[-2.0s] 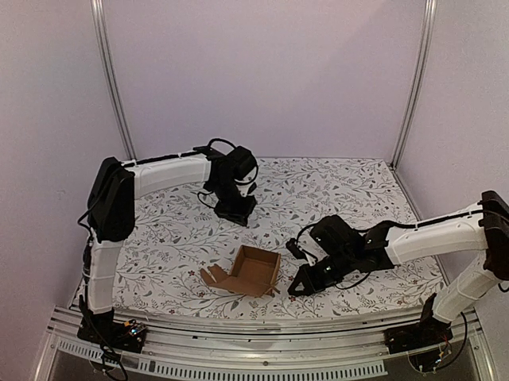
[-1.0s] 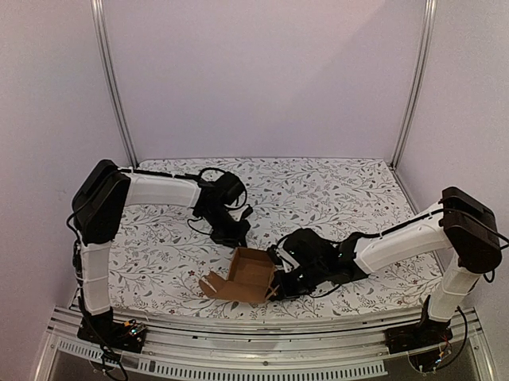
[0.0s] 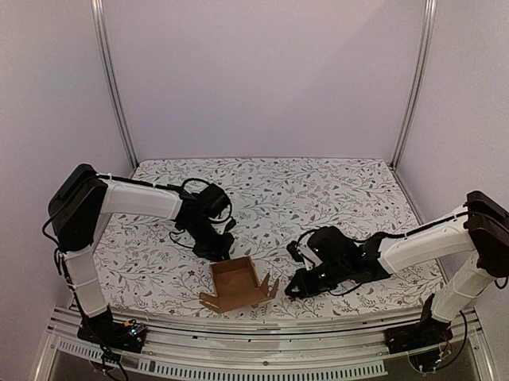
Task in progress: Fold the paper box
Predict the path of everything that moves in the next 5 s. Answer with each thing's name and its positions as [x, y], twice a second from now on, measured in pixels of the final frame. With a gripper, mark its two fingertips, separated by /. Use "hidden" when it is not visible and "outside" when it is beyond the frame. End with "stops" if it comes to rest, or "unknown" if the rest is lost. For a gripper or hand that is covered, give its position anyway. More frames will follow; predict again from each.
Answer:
brown cardboard box: [238, 286] [242, 291] [259, 299] [273, 304] [282, 288] [290, 285] [298, 281] [302, 279] [302, 278] [296, 267] [286, 252]
robot's left gripper: [229, 263]/[229, 263] [217, 276]/[217, 276] [221, 297]/[221, 297] [240, 299]/[240, 299] [246, 293]/[246, 293] [242, 275]/[242, 275] [239, 255]/[239, 255] [248, 244]/[248, 244] [250, 249]/[250, 249] [257, 254]/[257, 254] [254, 259]/[255, 259]
robot's right gripper: [286, 293]/[286, 293] [289, 294]/[289, 294] [296, 291]/[296, 291] [308, 296]/[308, 296] [302, 254]/[303, 254] [301, 211]/[302, 211] [329, 205]/[330, 205] [311, 285]/[311, 284] [298, 320]/[298, 320] [296, 315]/[296, 315] [296, 284]/[296, 284]

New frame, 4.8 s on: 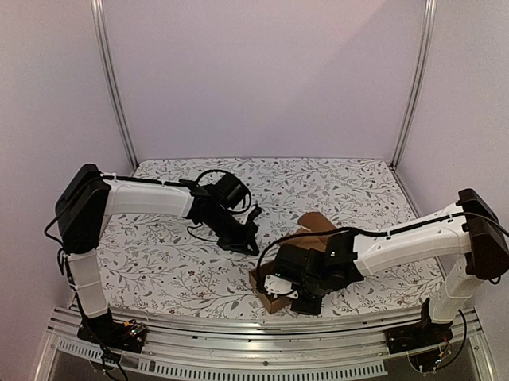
brown cardboard box: [293, 261] [277, 243] [264, 228] stops
robot's left gripper: [258, 254]/[258, 254] [250, 263]/[250, 263] [240, 262]/[240, 262] [227, 240]/[230, 240] [219, 210]/[236, 211] [225, 212]/[241, 212] [229, 198]/[242, 196] [232, 200]/[244, 198] [229, 207]/[241, 206] [236, 210]/[243, 208] [238, 214]/[241, 214]
robot's right gripper: [296, 300]/[296, 300] [296, 274]/[296, 274] [289, 255]/[289, 255] [304, 244]/[308, 237] [310, 213]/[334, 187] [297, 206]/[322, 199] [290, 207]/[306, 207] [288, 211]/[294, 212] [288, 214]/[288, 214] stops

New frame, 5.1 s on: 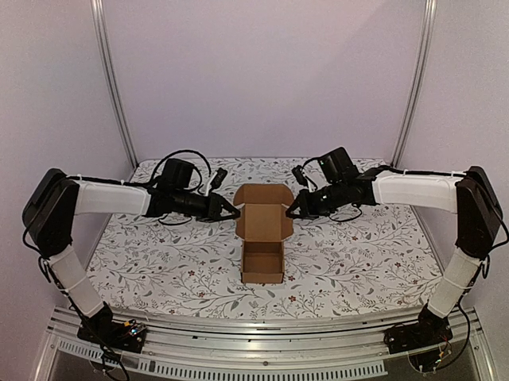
robot's left gripper: [237, 215]/[240, 215] [244, 212]/[244, 212] [250, 209]/[250, 209] [245, 214]/[252, 215] [238, 203]/[255, 206] [240, 217]/[253, 221] [245, 218]/[247, 219] [248, 218]/[248, 218] [251, 215]/[252, 215] [251, 220]/[252, 220] [256, 219]/[256, 219]

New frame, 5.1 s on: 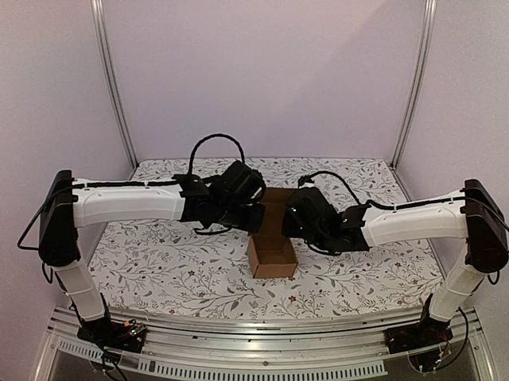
brown cardboard box: [273, 233] [272, 234] [271, 235] [270, 235] [268, 236] [273, 240] [276, 247] [277, 252] [277, 257] [278, 262] [286, 268]
robot's left gripper: [256, 219]/[257, 219] [254, 222]/[255, 222] [253, 222]/[256, 222] [251, 224]/[251, 224] [249, 223]/[249, 223] [251, 233]/[251, 233] [253, 238]/[253, 238] [254, 239]/[254, 239] [257, 245]/[258, 245] [260, 248]/[261, 248] [267, 267]/[267, 267]
robot's right gripper: [289, 218]/[289, 218] [290, 220]/[290, 220] [289, 221]/[289, 221] [289, 221]/[289, 221] [284, 222]/[284, 222] [283, 224]/[283, 224] [288, 235]/[288, 235] [290, 245]/[290, 245] [293, 251]/[294, 251] [296, 261]/[296, 261] [299, 273]/[308, 272]

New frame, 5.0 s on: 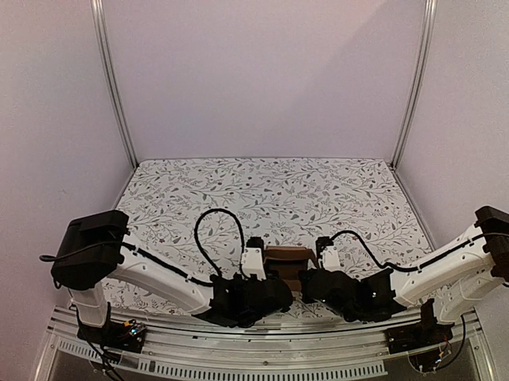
robot's left gripper: [267, 267]/[267, 267] [266, 267]/[266, 267] [270, 267]/[270, 267] [271, 266]/[272, 266] [262, 268]/[273, 270] [258, 269]/[278, 277] [256, 255]/[278, 266] [255, 240]/[274, 248] [249, 246]/[269, 251] [264, 254]/[282, 256] [269, 262]/[282, 263]
robot's right gripper: [299, 273]/[308, 272] [311, 266]/[330, 262] [310, 220]/[320, 217] [287, 237]/[287, 236] [282, 248]/[282, 248] [282, 252]/[282, 252] [279, 252]/[279, 252] [280, 252]/[280, 252] [284, 252]/[284, 252] stops

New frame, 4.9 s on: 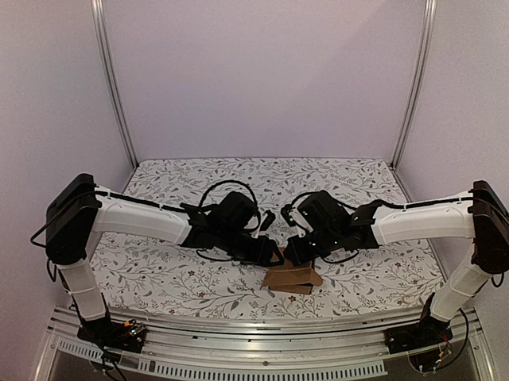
brown cardboard box: [292, 271] [292, 271] [292, 271] [292, 271] [288, 274] [288, 276] [289, 277] [288, 276] [285, 279] stops
robot's left gripper: [268, 261]/[282, 262] [269, 263]/[282, 263] [270, 263]/[282, 264] [270, 264]/[283, 264] [268, 266]/[281, 266] [270, 266]/[281, 266] [271, 268]/[279, 269] [270, 269]/[279, 269] [248, 272]/[267, 272] [248, 280]/[269, 273] [253, 279]/[270, 267]
robot's right gripper: [286, 254]/[286, 254] [296, 237]/[300, 236] [331, 257]/[331, 257] [322, 268]/[322, 268] [303, 274]/[303, 274] [311, 269]/[311, 269] [316, 255]/[327, 254] [302, 265]/[313, 265] [300, 264]/[303, 264] [296, 263]/[296, 263] [296, 263]/[296, 263]

